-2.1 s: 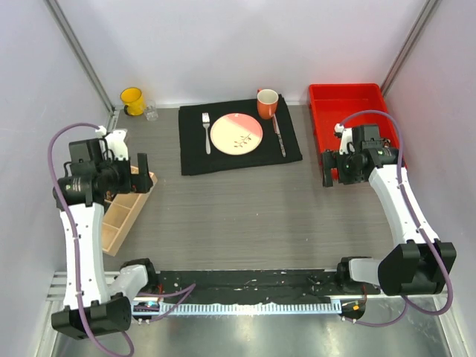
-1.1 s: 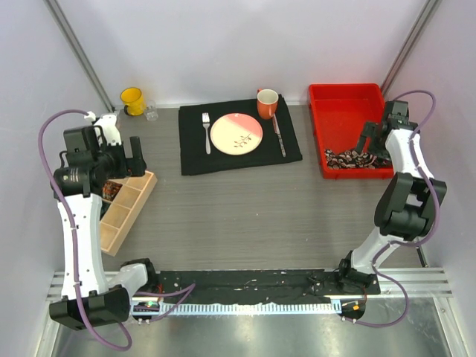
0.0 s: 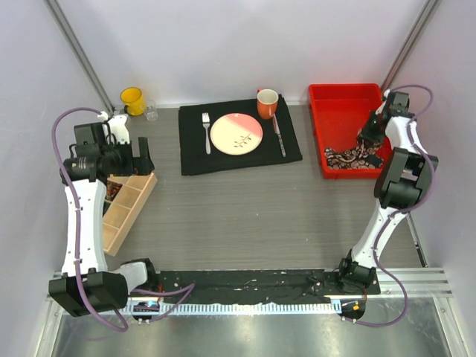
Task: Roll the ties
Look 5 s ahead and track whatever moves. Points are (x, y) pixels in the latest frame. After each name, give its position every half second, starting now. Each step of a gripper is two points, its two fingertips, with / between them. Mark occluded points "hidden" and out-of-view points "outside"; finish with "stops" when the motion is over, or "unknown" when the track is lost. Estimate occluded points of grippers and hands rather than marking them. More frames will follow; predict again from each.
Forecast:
dark floral tie: (356, 155) (373, 124) (341, 123) (346, 144) (348, 181) (326, 206) (303, 213) (301, 213) (301, 213) (299, 213) (294, 216)
robot's left gripper: (126, 166)/(153, 166) (123, 160)/(151, 160) (124, 155)/(153, 159) (127, 155)/(155, 159) (128, 161)/(156, 165) (132, 169)/(159, 174) (199, 163)/(212, 178) (258, 158)/(264, 178) (250, 175)/(252, 188) (214, 166)/(215, 167) (168, 200)/(185, 220)
robot's right gripper: (359, 138)/(359, 139) (375, 85)/(376, 85) (347, 81)/(348, 81) (360, 74)/(361, 74) (369, 110)/(369, 110) (279, 185)/(295, 170) (335, 218)/(346, 213) (354, 223)/(364, 220) (357, 229)/(365, 224) (358, 230)/(365, 225) (360, 223)/(367, 218)

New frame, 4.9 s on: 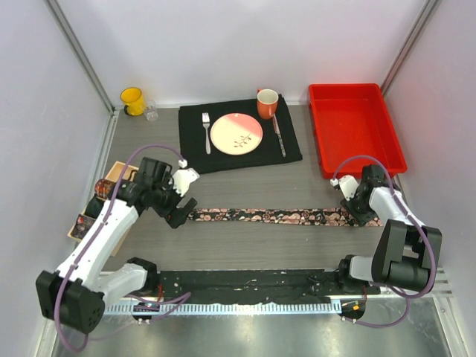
dark floral tie: (294, 216) (294, 216) (294, 216) (297, 215) (303, 214) (309, 213) (309, 213) (311, 213) (319, 213) stops
robot's left gripper: (168, 202)/(185, 221) (186, 193)/(192, 217) (208, 200)/(208, 224) (215, 211)/(215, 218) (220, 201)/(222, 219) (195, 157)/(212, 181) (199, 177)/(209, 203) (196, 200)/(197, 221) (200, 206)/(198, 223) (200, 211)/(200, 219) (209, 207)/(209, 214)
robot's right gripper: (360, 224)/(367, 219) (356, 212)/(363, 207) (355, 220)/(361, 216) (362, 218)/(367, 214) (369, 215)/(375, 211) (378, 184)/(397, 173) (300, 168)/(315, 158) (261, 203)/(262, 203) (225, 215)/(225, 215) (220, 213)/(220, 213) (225, 209)/(225, 209)

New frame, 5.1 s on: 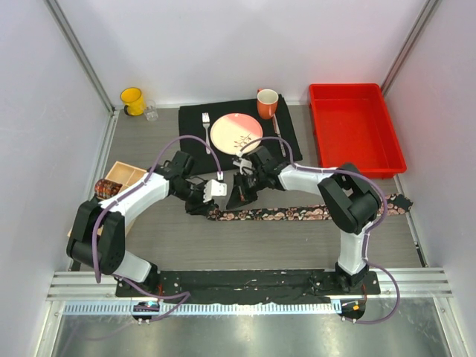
robot's left gripper: (209, 207)/(209, 215) (217, 208)/(217, 216) (222, 208)/(222, 216) (222, 208)/(222, 216) (222, 208)/(222, 217) (221, 204)/(221, 224) (222, 210)/(222, 218) (214, 202)/(214, 219) (217, 211)/(216, 219) (229, 209)/(230, 217) (229, 210)/(229, 216)
robot's right gripper: (228, 208)/(228, 208) (230, 220)/(230, 220) (231, 216)/(235, 217) (227, 210)/(232, 212) (227, 209)/(228, 210) (230, 211)/(230, 211) (231, 213)/(231, 213) (232, 215)/(232, 215) (233, 214)/(233, 214) (233, 214)/(233, 214) (235, 210)/(237, 211)

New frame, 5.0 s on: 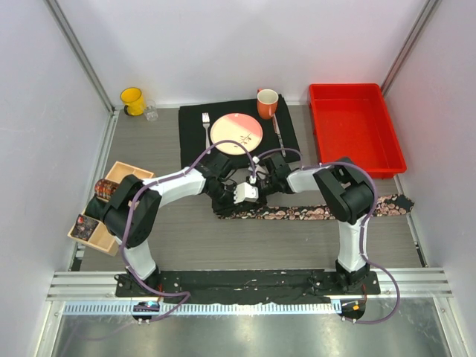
robot's left gripper: (229, 210)/(229, 216) (228, 210)/(228, 216) (228, 209)/(228, 216) (220, 200)/(222, 217) (220, 198)/(222, 217) (230, 205)/(229, 221) (235, 211)/(235, 219) (245, 212)/(246, 225) (237, 208)/(242, 227) (245, 208)/(248, 227) (247, 213)/(249, 220)
robot's right gripper: (236, 209)/(238, 210) (230, 206)/(233, 209) (230, 210)/(233, 212) (234, 215)/(234, 215) (235, 215)/(235, 215) (235, 216)/(235, 216) (240, 213)/(240, 213) (253, 219)/(253, 219) (254, 220)/(254, 220) (253, 219)/(253, 219) (252, 215)/(252, 215)

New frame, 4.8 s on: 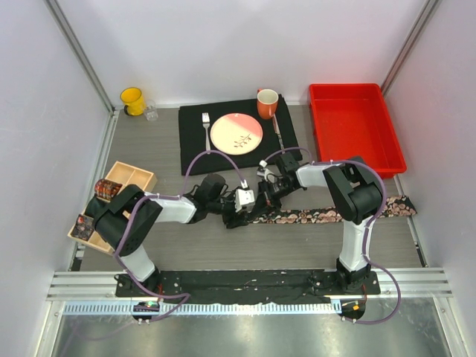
robot's left gripper: (246, 209)/(249, 224) (248, 213)/(249, 220) (245, 212)/(249, 229) (240, 213)/(244, 225) (243, 215)/(245, 222) (255, 211)/(256, 217) (254, 210)/(256, 219) (251, 213)/(253, 224) (250, 209)/(252, 226) (254, 213)/(255, 224) (258, 212)/(259, 221)

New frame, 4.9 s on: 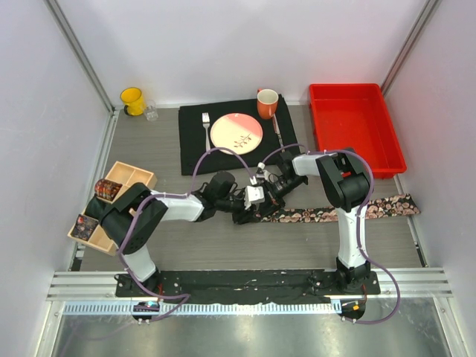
robot's left gripper: (258, 212)/(259, 221) (257, 213)/(258, 220) (257, 212)/(258, 218) (257, 212)/(258, 218) (258, 212)/(259, 219) (258, 210)/(261, 224) (253, 210)/(257, 228) (256, 205)/(260, 226) (261, 211)/(262, 217) (259, 212)/(259, 222) (245, 209)/(248, 225)
robot's right gripper: (258, 218)/(258, 218) (258, 216)/(259, 216) (261, 207)/(264, 208) (260, 213)/(264, 215) (257, 210)/(261, 212) (263, 212)/(263, 212) (266, 215)/(266, 215) (267, 215)/(267, 215) (264, 207)/(264, 207) (265, 215)/(265, 215) (264, 215)/(264, 215)

